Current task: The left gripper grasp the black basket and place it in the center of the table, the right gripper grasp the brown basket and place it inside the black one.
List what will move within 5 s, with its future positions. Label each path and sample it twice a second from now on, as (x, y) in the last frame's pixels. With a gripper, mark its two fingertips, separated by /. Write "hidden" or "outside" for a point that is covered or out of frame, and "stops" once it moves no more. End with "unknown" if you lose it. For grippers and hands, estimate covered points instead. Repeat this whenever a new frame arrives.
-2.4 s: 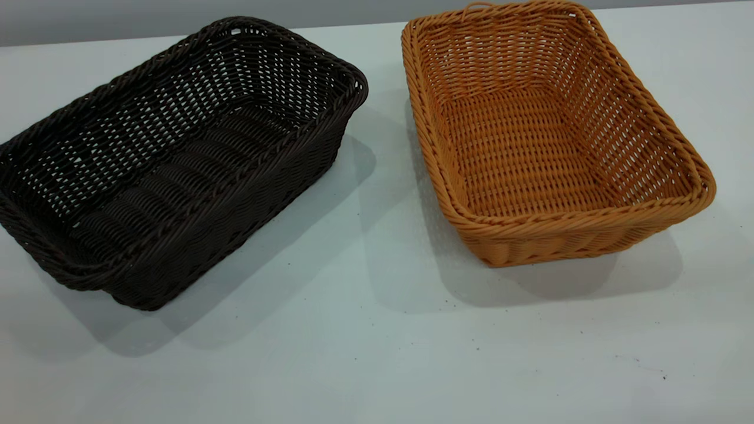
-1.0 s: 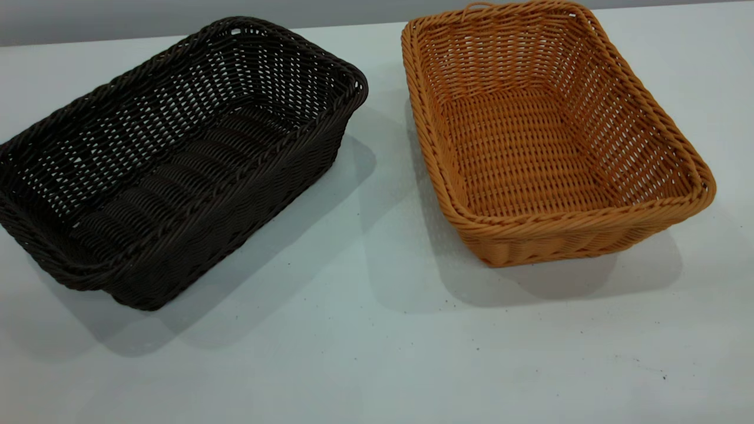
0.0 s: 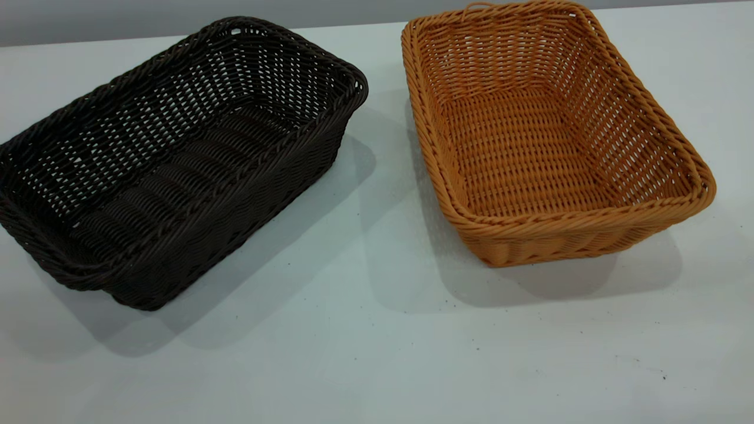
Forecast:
right gripper: outside outside outside outside outside (488, 134)/(505, 220) (493, 160)/(513, 239) (505, 188)/(528, 263) (513, 207)/(539, 278) (519, 213)/(544, 282) (530, 216)/(553, 281)

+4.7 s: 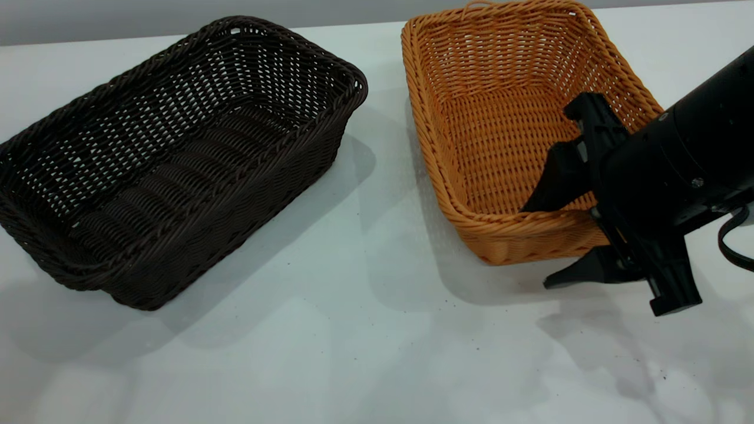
black wicker basket: (181, 163) (181, 163) (181, 163) (181, 163) (181, 163) (181, 163) (181, 163) (181, 163) (181, 163) (196, 167) (249, 184)
brown wicker basket: (556, 134) (556, 134) (555, 133) (548, 133) (583, 79) (652, 18) hidden hidden hidden hidden hidden
left gripper: outside outside outside outside outside (115, 49)/(115, 24) (219, 138)/(196, 94) (246, 174)/(221, 130) (254, 196)/(232, 156) (269, 220)/(250, 183) (304, 250)/(288, 215)
right gripper: (521, 216)/(545, 284) (535, 216)/(557, 279) (549, 216)/(569, 274) (565, 221)/(568, 246) (620, 155)/(621, 180) outside outside outside outside outside outside

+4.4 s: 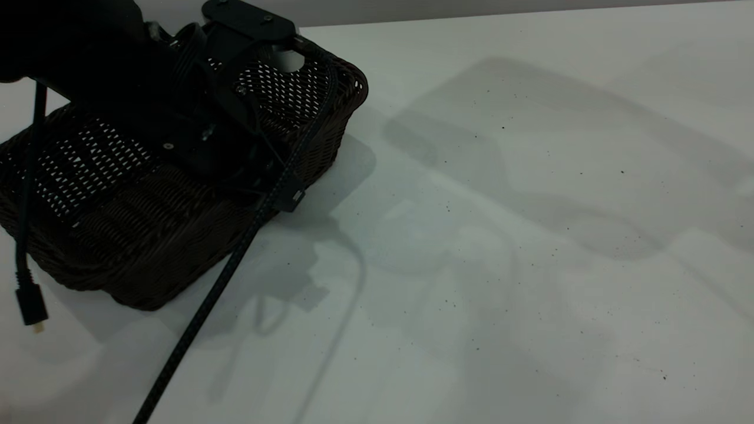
black wicker basket: (181, 163) (234, 179) (287, 196) (308, 201) (308, 199) (310, 202) (313, 205) stops
brown wicker basket: hidden hidden hidden hidden hidden hidden hidden hidden (422, 14) (277, 60) (288, 89)
left gripper: (259, 212)/(239, 174) (295, 242)/(277, 206) (330, 272)/(315, 237) (343, 285)/(330, 249) (342, 286)/(330, 248) (361, 203)/(348, 163) (385, 103)/(371, 62) outside outside outside outside
right gripper: outside outside outside outside outside outside outside outside outside (478, 39)/(509, 39) (480, 73)/(510, 69)

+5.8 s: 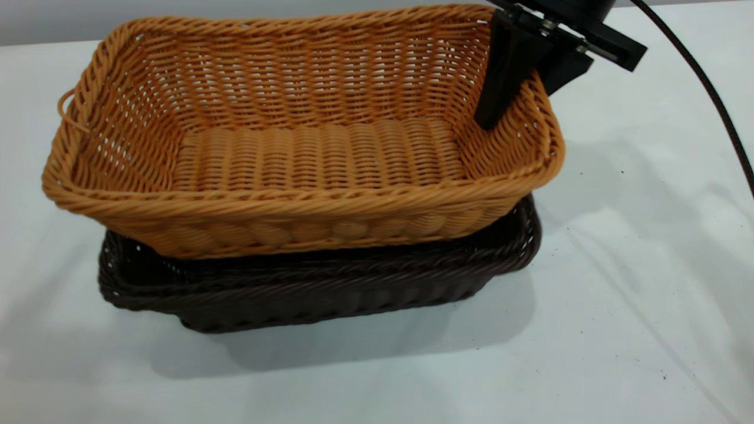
black wicker basket: (319, 206) (318, 198) (319, 199) (321, 198) (332, 199) (348, 200) stops
brown wicker basket: (304, 132) (309, 129) (315, 141) (313, 150) (327, 150) (345, 150) stops
right gripper: (483, 125)/(512, 115) (485, 124)/(515, 114) (488, 135)/(518, 125) (472, 141)/(522, 132) (468, 100)/(538, 103) (487, 54)/(545, 69) outside outside outside outside outside

